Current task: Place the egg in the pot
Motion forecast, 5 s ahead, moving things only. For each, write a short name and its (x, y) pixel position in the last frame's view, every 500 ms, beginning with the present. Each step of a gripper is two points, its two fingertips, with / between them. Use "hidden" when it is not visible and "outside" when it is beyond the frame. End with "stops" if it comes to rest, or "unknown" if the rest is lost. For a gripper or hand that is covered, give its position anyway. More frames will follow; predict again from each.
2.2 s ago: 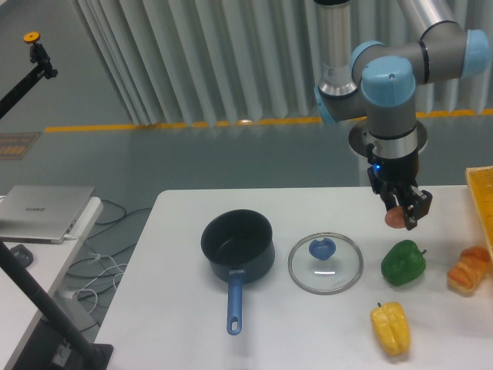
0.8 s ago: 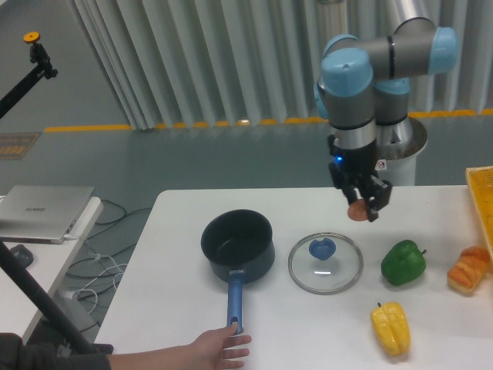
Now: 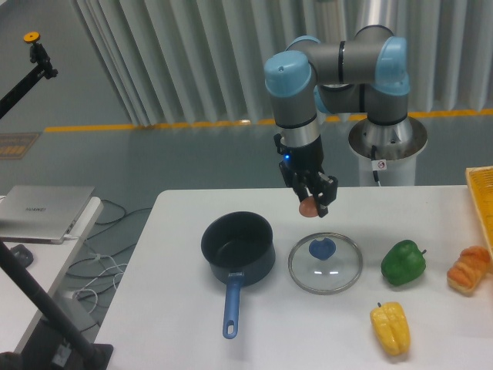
brown egg: (309, 207) (284, 213) (258, 220) (237, 225) (232, 229) (231, 235) (231, 243) (232, 246) (234, 246) stops
black robot gripper: (304, 201)/(322, 214) (278, 207)/(296, 220) (253, 213)/(271, 225) (231, 218)/(250, 230) (226, 222)/(243, 234) (225, 228)/(241, 239) (225, 235)/(241, 246) (226, 238)/(243, 249) (228, 239)/(245, 249) stops

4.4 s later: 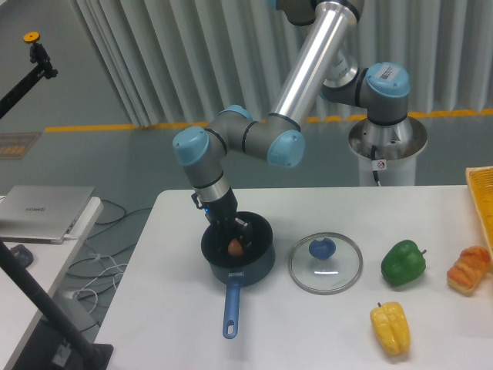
brown egg: (236, 247) (236, 249) (237, 251) (238, 253) (238, 255) (239, 256) (241, 256) (244, 257) stops
black robot gripper: (230, 240)/(246, 250) (230, 241)/(247, 252) (231, 243)/(247, 254) (231, 245)/(247, 256) (231, 247)/(247, 258) (230, 247)/(248, 259) (226, 242)/(251, 257) (221, 234)/(251, 251) (222, 220)/(254, 238) (247, 211)/(278, 229) (290, 207)/(321, 223)

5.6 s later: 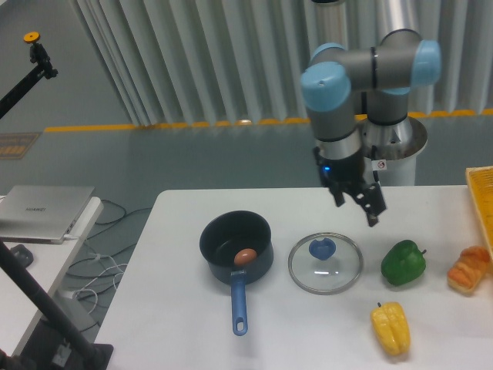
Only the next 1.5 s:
black robot gripper: (339, 204)/(373, 224) (371, 206)/(406, 230) (390, 214)/(422, 242) (406, 215)/(434, 246)

